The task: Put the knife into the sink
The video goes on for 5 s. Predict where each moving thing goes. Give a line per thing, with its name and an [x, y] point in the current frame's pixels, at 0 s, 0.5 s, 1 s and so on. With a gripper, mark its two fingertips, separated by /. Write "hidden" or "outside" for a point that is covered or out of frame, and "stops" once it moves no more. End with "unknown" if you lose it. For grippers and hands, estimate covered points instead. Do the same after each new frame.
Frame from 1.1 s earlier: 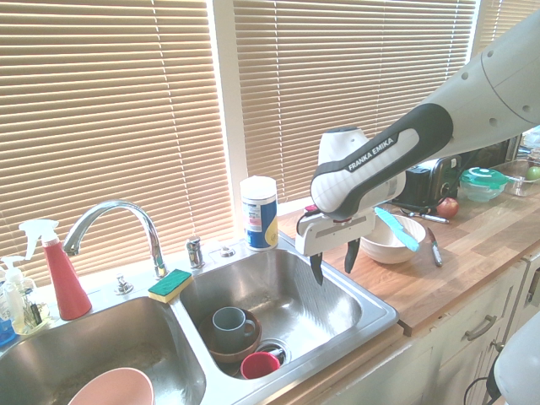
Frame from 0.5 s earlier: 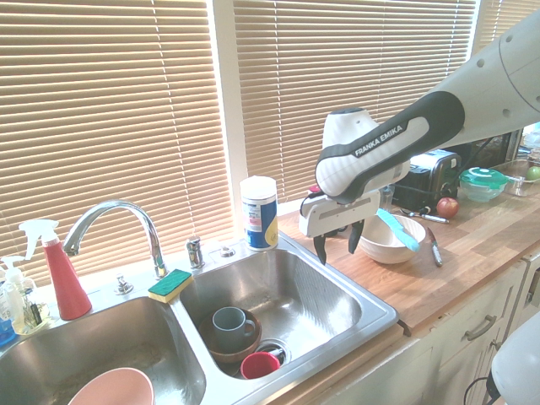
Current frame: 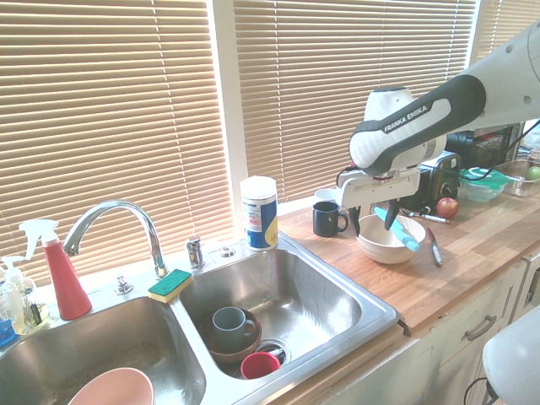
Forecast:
light blue plastic knife: [397, 230] [397, 230] [397, 230] [397, 230] [396, 229] [395, 226] [395, 223] [375, 218] [333, 211] [291, 270] [286, 301]
robot gripper: [358, 236]/[386, 230] [384, 232]/[414, 228] [386, 237]/[415, 234] [386, 238]/[411, 235] [387, 238]/[407, 235] [389, 236]/[406, 233] [392, 234]/[404, 230] [374, 230]/[384, 225] [334, 224]/[344, 219] [296, 283]/[305, 276] [294, 314]/[301, 305]

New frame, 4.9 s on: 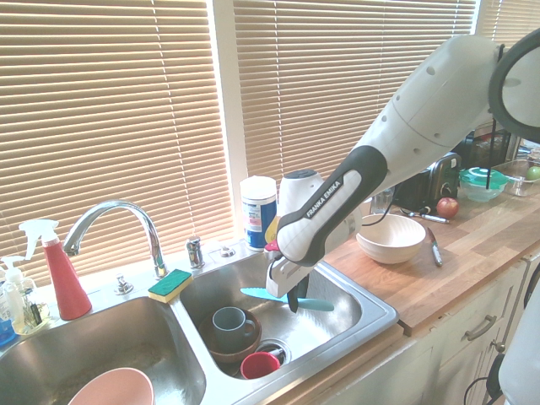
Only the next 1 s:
light blue plastic knife: [287, 300] [284, 312] [279, 318]
robot gripper: [294, 312]/[301, 304] [292, 324]/[298, 315] [286, 332]/[294, 323]

